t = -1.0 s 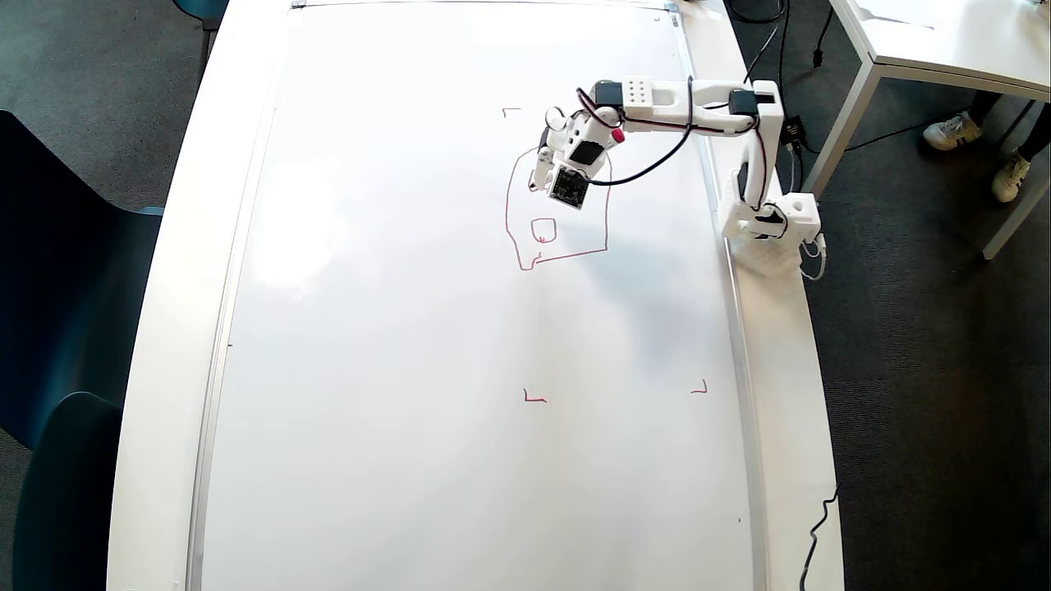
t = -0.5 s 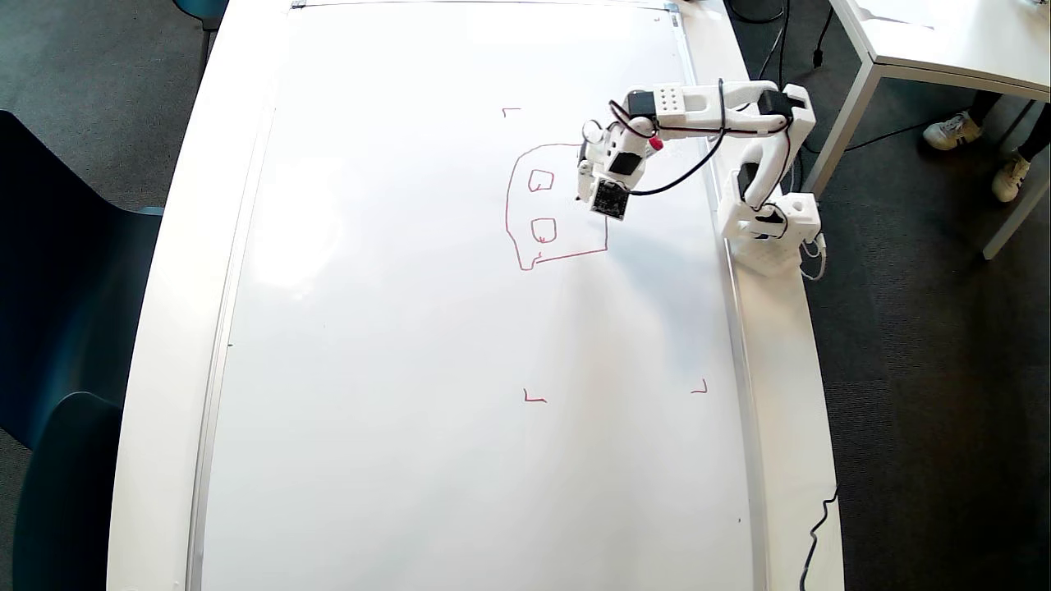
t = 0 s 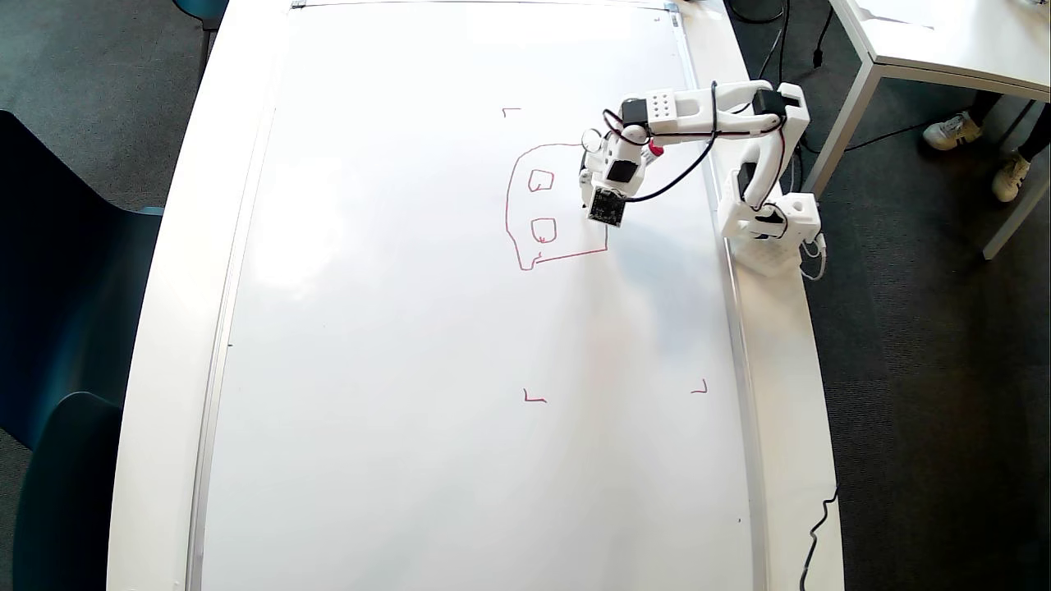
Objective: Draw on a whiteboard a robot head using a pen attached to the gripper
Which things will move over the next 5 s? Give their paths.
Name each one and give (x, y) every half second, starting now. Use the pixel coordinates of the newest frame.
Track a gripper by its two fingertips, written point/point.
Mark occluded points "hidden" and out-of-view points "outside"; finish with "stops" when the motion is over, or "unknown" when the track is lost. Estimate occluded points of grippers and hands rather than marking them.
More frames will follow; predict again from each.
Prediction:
red marker pen: (621, 177) (613, 180) (606, 175) (608, 170) (617, 168) (621, 174) (616, 169) (599, 149) (576, 164) (554, 177) (545, 180)
gripper: (581, 211)/(581, 211) (578, 216)/(578, 216) (568, 208)/(568, 208) (569, 201)/(569, 201) (583, 199)/(583, 199) (585, 213)/(585, 213) (582, 209)/(582, 209) (553, 184)/(553, 184) (520, 198)/(520, 198) (514, 208)/(514, 208) (508, 212)/(508, 212)

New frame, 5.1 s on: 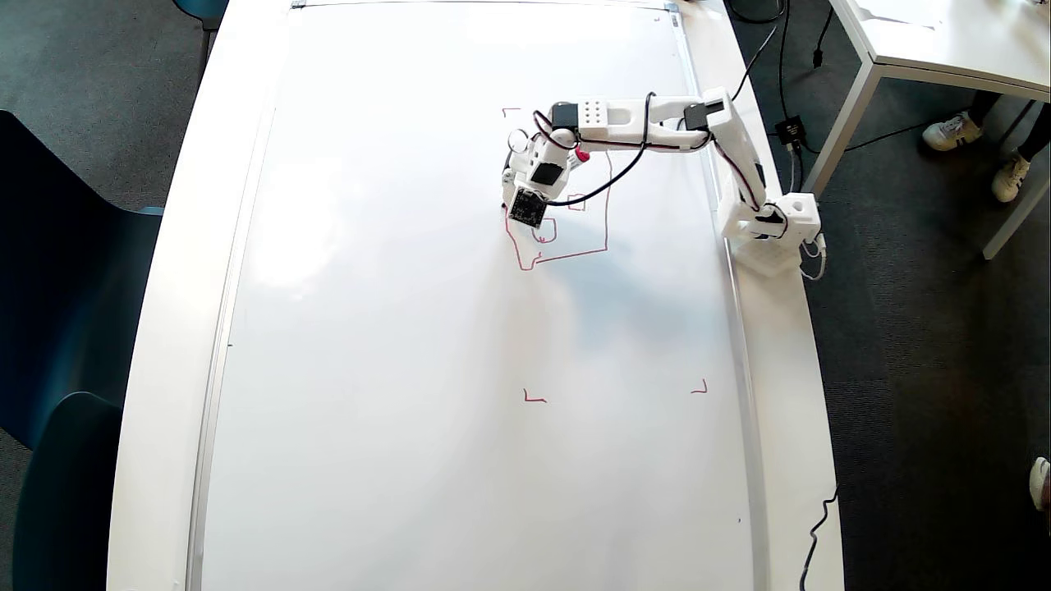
red marker pen: (544, 181) (530, 181) (526, 181) (522, 181) (517, 181) (522, 167) (529, 174) (540, 163) (598, 98) (710, 95) (730, 115)
gripper: (505, 212)/(505, 212) (493, 212)/(493, 212) (493, 223)/(493, 223) (487, 229)/(487, 229) (482, 209)/(482, 209) (490, 198)/(490, 198) (499, 209)/(499, 209) (497, 210)/(497, 210) (568, 133)/(568, 133) (681, 117)/(681, 117) (702, 131)/(702, 131)

